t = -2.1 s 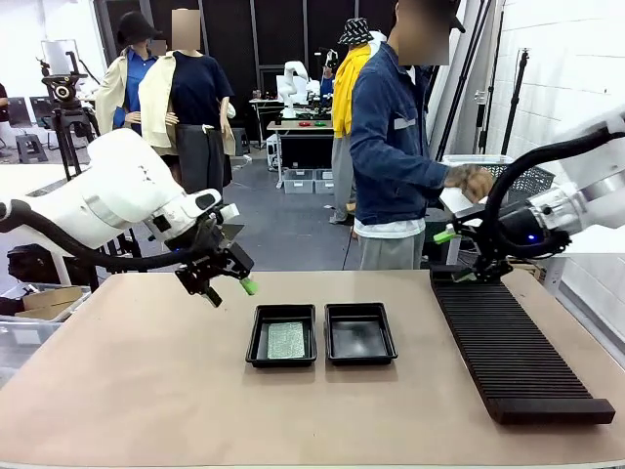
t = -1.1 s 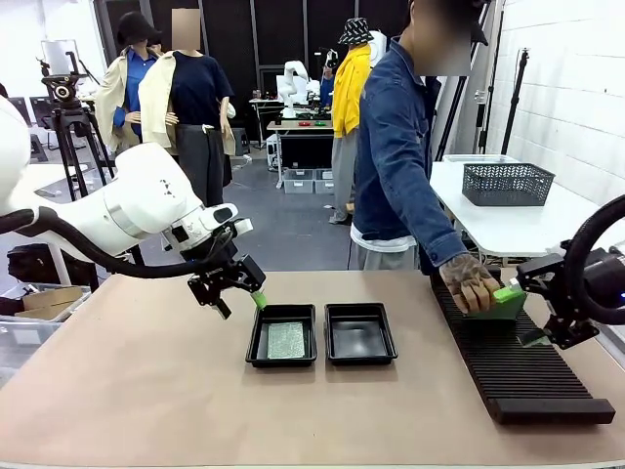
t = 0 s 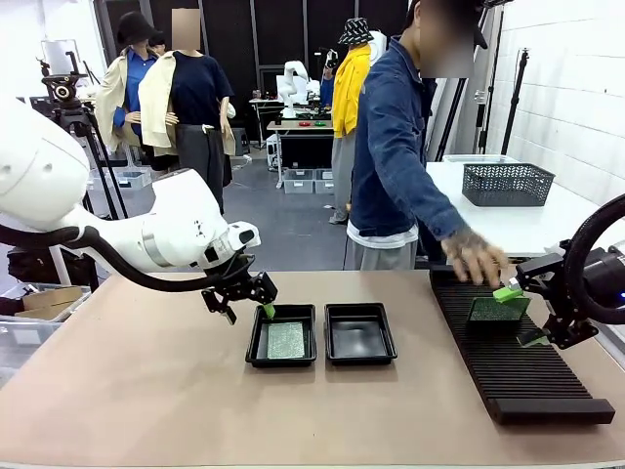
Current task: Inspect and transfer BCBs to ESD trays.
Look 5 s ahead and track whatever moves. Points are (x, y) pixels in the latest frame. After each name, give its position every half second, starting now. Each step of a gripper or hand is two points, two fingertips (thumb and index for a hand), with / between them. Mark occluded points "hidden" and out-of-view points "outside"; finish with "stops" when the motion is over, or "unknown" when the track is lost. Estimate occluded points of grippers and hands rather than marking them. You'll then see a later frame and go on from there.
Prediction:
black plastic tray: (282, 335) (282, 335) (282, 335) (282, 335) (282, 335) (282, 335) (282, 335) (278, 336) (269, 337) (261, 339) (239, 341)
green circuit board: (285, 340) (285, 340) (285, 340) (285, 340) (285, 340) (285, 340) (285, 340) (282, 341) (273, 342) (265, 343) (243, 345)
hand on the right: (504, 263)/(508, 278) (457, 204)/(456, 217) (414, 230)/(410, 240) (398, 244)/(394, 252) (411, 242)/(406, 250) (424, 229)/(418, 237) (470, 178)/(466, 188) (508, 176)/(510, 184) (514, 169)/(514, 178) (520, 162)/(518, 171) (520, 146)/(517, 155)
robot's left gripper: (271, 316)/(235, 322) (271, 322)/(235, 328) (270, 324)/(234, 330) (271, 324)/(235, 330) (270, 326)/(234, 333) (268, 331)/(238, 337) (261, 334)/(249, 337) (256, 336)/(255, 336) (257, 336)/(255, 336) (247, 337)/(246, 337) (214, 339)/(213, 339)
robot's right gripper: (519, 341)/(496, 300) (519, 341)/(496, 300) (519, 333)/(498, 294) (511, 317)/(494, 280) (504, 310)/(493, 272) stops

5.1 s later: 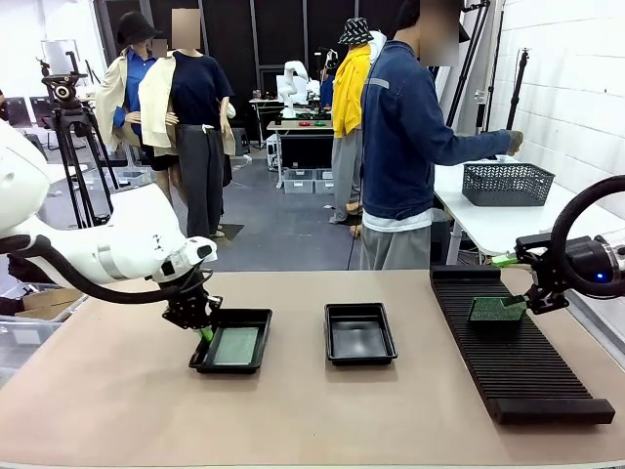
black plastic tray: (232, 341) (195, 344) (163, 340) (135, 338) (103, 344) (87, 342) stops
green circuit board: (236, 346) (201, 349) (169, 345) (142, 343) (112, 349) (98, 347) stops
green circuit board: hidden (512, 145) (508, 144) hidden hidden hidden hidden (502, 148) stops
hand on the left: (493, 155)/(497, 159) (497, 137)/(503, 142) (492, 137)/(500, 141) outside outside (482, 139)/(491, 144) (493, 134)/(498, 139) (492, 137)/(497, 143) (486, 144)/(492, 149) (486, 144)/(492, 149) (491, 136)/(495, 142)
hand on the right: (519, 142)/(517, 150) (516, 145)/(522, 149) (518, 132)/(523, 144) (524, 140)/(534, 140) (522, 140)/(531, 141) (519, 141)/(525, 144) (511, 146)/(519, 153) (507, 147)/(516, 157) (507, 145)/(517, 154) (508, 145)/(517, 153) (498, 141)/(507, 149)
robot's left gripper: (207, 339)/(206, 339) (170, 341)/(169, 341) (139, 339)/(138, 340) (110, 335)/(109, 335) (78, 340)/(77, 340) (62, 340)/(61, 340) (62, 337)/(59, 337) (69, 319)/(48, 325) (69, 307)/(31, 318) stops

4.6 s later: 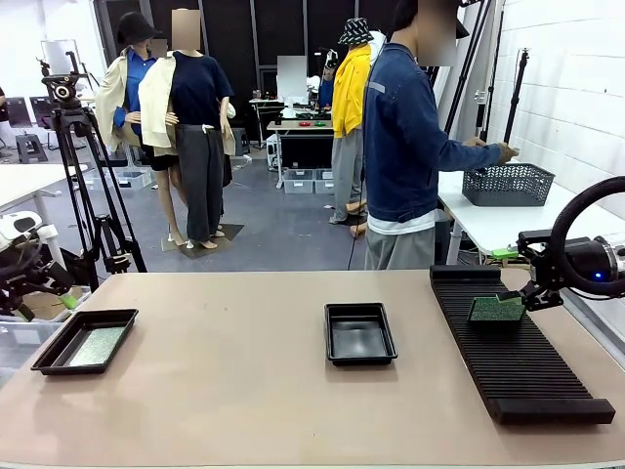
green circuit board: (505, 152) (499, 151) (499, 148) (503, 145) (511, 139) (504, 134) (497, 151) hidden hidden hidden hidden
hand on the left: (486, 144)/(492, 149) (492, 134)/(495, 141) (485, 143)/(492, 147) (488, 142)/(494, 145) (497, 136)/(503, 140) (497, 132)/(501, 137) (486, 142)/(490, 148) outside outside (436, 149)/(437, 154) outside
hand on the right: (508, 146)/(518, 153) (496, 140)/(505, 148) (507, 143)/(515, 148) (508, 140)/(516, 146) (512, 138)/(521, 142) (504, 142)/(512, 146) (502, 151)/(511, 154) (498, 158)/(507, 162) (487, 165)/(493, 170) (436, 222)/(430, 232) (390, 243)/(384, 251)
robot's left gripper: (70, 307)/(31, 318) (70, 307)/(31, 318) (70, 307)/(31, 318) (75, 287)/(43, 304) (50, 256)/(41, 287) (21, 244)/(28, 282) (17, 240)/(27, 279) (13, 250)/(23, 289) (20, 256)/(31, 295) (17, 255)/(28, 294) (8, 234)/(27, 274)

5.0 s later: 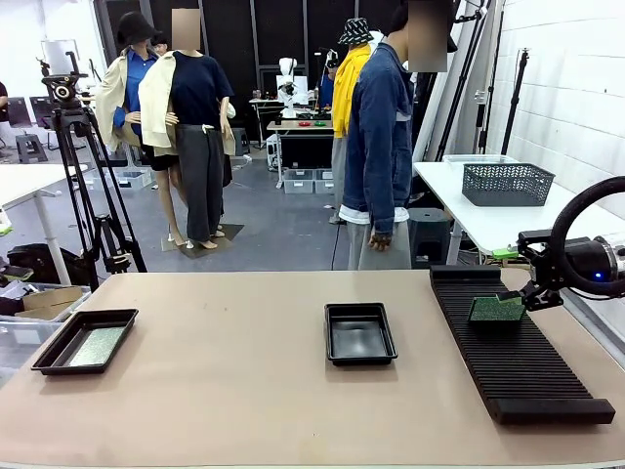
hand on the right: (390, 243)/(384, 251) (391, 246)/(386, 254) (407, 246)/(402, 253) (405, 243)/(400, 250) (415, 244)/(409, 251) (420, 246)/(414, 253) (422, 247)/(416, 254) stops
robot's left gripper: (8, 234)/(27, 274) (18, 226)/(41, 266) stops
robot's right gripper: (498, 297)/(494, 256) (498, 297)/(493, 256) (498, 297)/(494, 256) (492, 292)/(486, 253) (485, 264)/(466, 242) (501, 241)/(486, 240) (485, 236)/(484, 250) (498, 254)/(506, 274) (508, 269)/(523, 289) (507, 269)/(522, 289) (501, 275)/(516, 295)

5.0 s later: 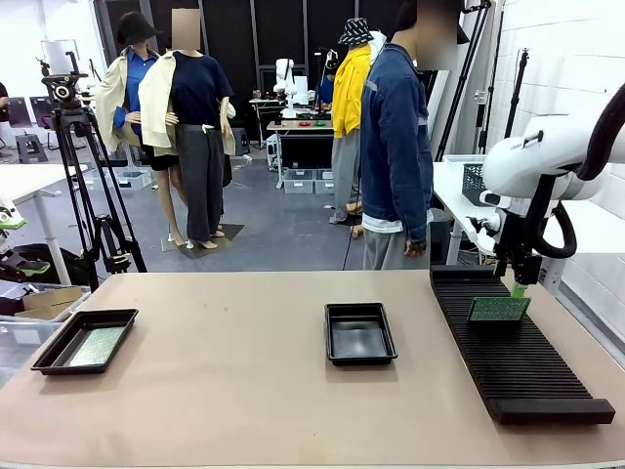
green circuit board: (499, 309) (499, 309) (499, 309) (499, 309) (498, 307) (498, 307) (498, 306) (498, 306) (485, 294) (472, 282) (459, 271)
robot's right gripper: (501, 275)/(516, 295) (492, 283)/(504, 305) (489, 284)/(502, 307) (493, 281)/(505, 303) (490, 289)/(498, 303) (493, 296)/(498, 305) (496, 301)/(498, 305) (499, 304)/(499, 304) (500, 298)/(500, 299) (502, 270)/(502, 270) (463, 266)/(462, 266)

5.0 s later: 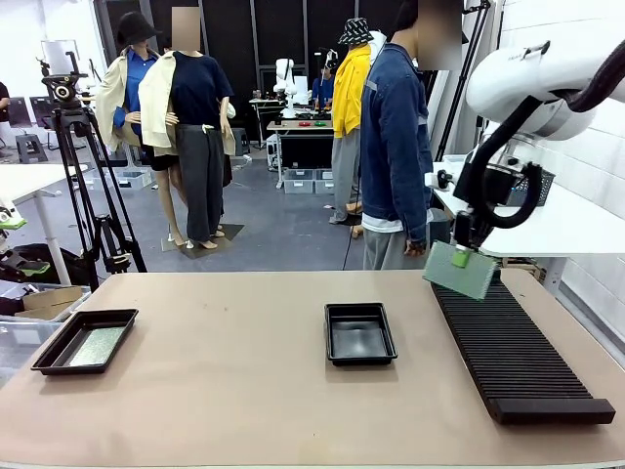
green circuit board: (459, 271) (417, 275) (392, 282) (383, 298) (371, 306) (356, 313) (349, 320) (344, 326) stops
robot's right gripper: (463, 266)/(462, 266) (419, 268)/(418, 268) (394, 274)/(393, 273) (386, 290)/(386, 290) (374, 299)/(373, 299) (359, 304)/(358, 304) (350, 311)/(349, 310) (346, 316)/(345, 316) stops

